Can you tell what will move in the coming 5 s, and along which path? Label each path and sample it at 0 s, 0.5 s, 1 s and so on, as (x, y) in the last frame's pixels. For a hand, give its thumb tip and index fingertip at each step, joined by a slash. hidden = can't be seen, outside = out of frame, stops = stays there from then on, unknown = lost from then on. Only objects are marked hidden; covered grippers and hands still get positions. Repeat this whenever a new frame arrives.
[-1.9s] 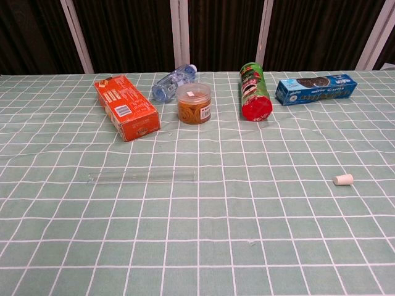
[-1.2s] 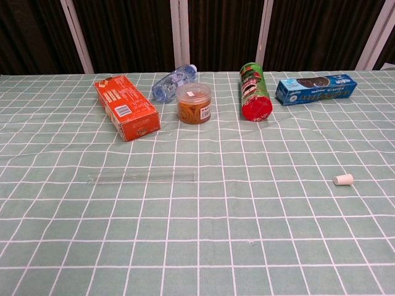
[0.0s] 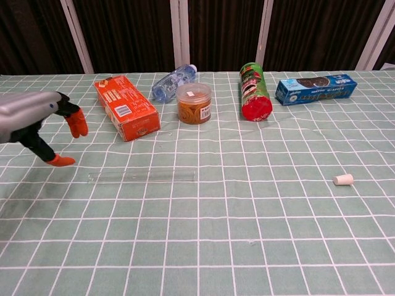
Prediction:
clear glass test tube: (141, 176) (141, 176) (141, 176) (141, 176) (141, 176) (146, 171) (144, 138) (131, 88) (122, 66) (117, 67) (118, 68)
left robot hand: (73, 161)/(85, 134) (120, 173)/(127, 150) (127, 179)/(132, 160) (131, 184)/(135, 168) (131, 181)/(136, 170) (135, 174)/(139, 163) (131, 144)/(136, 131) (115, 96)/(120, 84) (104, 76)/(109, 65) (97, 76)/(102, 65) (99, 76)/(104, 65)
right robot hand: outside outside outside outside outside outside outside outside (375, 158)/(358, 134) (358, 179)/(344, 160) (355, 184)/(343, 166)

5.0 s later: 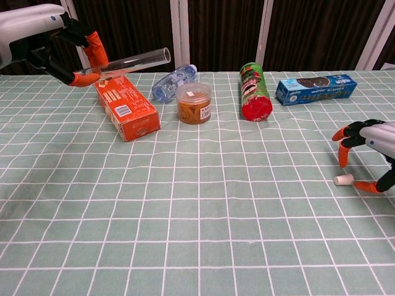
clear glass test tube: (118, 68) (120, 70) (117, 70) (118, 72) (140, 71) (180, 83) (195, 86) (197, 89) (199, 92) (201, 92) (204, 94)
white rubber stopper: (343, 179) (343, 179) (343, 179) (342, 174) (345, 128) (341, 61) (310, 46) (279, 52) (270, 55) (269, 57) (268, 59)
left robot hand: (99, 76)/(104, 65) (100, 79)/(105, 68) (97, 80)/(102, 68) (98, 81)/(104, 71) (122, 80)/(127, 70) (167, 95)/(169, 85) (183, 99)/(184, 89) (183, 101)/(183, 92) (186, 105)/(186, 95) (189, 104)/(189, 95) (192, 106)/(192, 97)
right robot hand: (355, 184)/(343, 166) (352, 185)/(343, 170) (352, 184)/(344, 171) (350, 180)/(345, 167) (352, 136)/(349, 122) (348, 69)/(346, 53) (318, 52)/(313, 36) (288, 58)/(282, 43) (279, 60)/(273, 45) (278, 63)/(272, 48) (276, 65)/(271, 50)

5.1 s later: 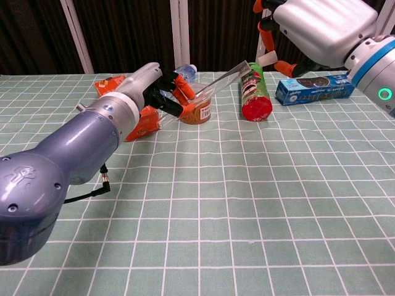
clear glass test tube: (204, 94) (206, 94) (209, 94) (211, 94) (212, 94) (213, 93) (213, 95) (208, 112) (197, 143) (187, 163) (184, 171)
white rubber stopper: (267, 59) (266, 60) (264, 61) (264, 63) (263, 65) (264, 64) (265, 78) (261, 116) (251, 152) (241, 171) (238, 174)
left robot hand: (193, 106)/(193, 97) (196, 105)/(195, 97) (199, 106)/(199, 97) (202, 106)/(201, 97) (203, 106)/(203, 97) (205, 103)/(204, 95) (205, 102)/(204, 92) (200, 114)/(200, 104) (190, 144)/(191, 133) (177, 157)/(180, 140) (163, 149)/(168, 120)
right robot hand: (276, 65)/(270, 50) (274, 67)/(269, 52) (272, 68)/(267, 52) (272, 69)/(267, 55) (271, 70)/(266, 56) (273, 69)/(262, 52) (282, 68)/(259, 33) (306, 62)/(277, 7) (330, 51)/(310, 0) (343, 49)/(329, 0) (359, 53)/(350, 0)

